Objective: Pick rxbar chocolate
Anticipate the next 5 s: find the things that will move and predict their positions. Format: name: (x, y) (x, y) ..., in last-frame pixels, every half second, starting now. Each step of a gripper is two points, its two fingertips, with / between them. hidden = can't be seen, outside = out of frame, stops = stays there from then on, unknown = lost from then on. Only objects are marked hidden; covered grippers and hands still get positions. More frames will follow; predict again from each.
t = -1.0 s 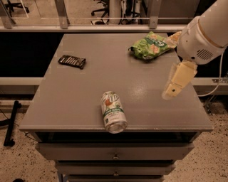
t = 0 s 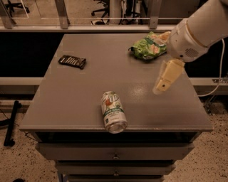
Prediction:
black rxbar chocolate bar: (72, 61) (72, 61) (72, 61) (72, 61) (72, 61) (72, 61) (72, 61) (72, 61) (72, 61) (75, 61) (77, 61)
robot gripper: (156, 92)/(157, 40) (135, 87)/(137, 41) (115, 83)/(117, 42) (101, 73)/(108, 38) (88, 70)/(99, 39) (80, 70)/(93, 42) (77, 71)/(91, 45) (74, 72)/(89, 49) (75, 68)/(85, 54) (79, 62)/(83, 56) (82, 58)/(83, 57)

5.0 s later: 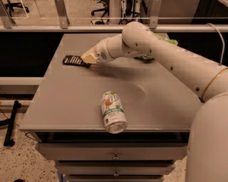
black rxbar chocolate bar: (77, 61) (77, 61) (77, 61) (77, 61) (77, 61) (77, 61) (77, 61) (77, 61) (78, 59) (79, 57) (78, 54)
robot gripper: (82, 58)/(83, 57) (82, 53)/(83, 51) (81, 52)/(82, 50) (81, 52)/(82, 50) (78, 59)/(85, 47) (77, 67)/(96, 43) (78, 69)/(100, 42) (78, 65)/(93, 48) (82, 59)/(88, 52) (83, 56)/(85, 53) (81, 52)/(83, 50)

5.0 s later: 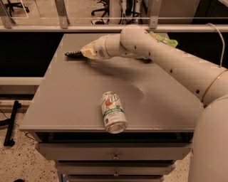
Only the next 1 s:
black rxbar chocolate bar: (78, 54) (72, 43) (66, 32)
robot gripper: (81, 52)/(83, 50) (76, 38)/(77, 36) (69, 26)/(71, 23)

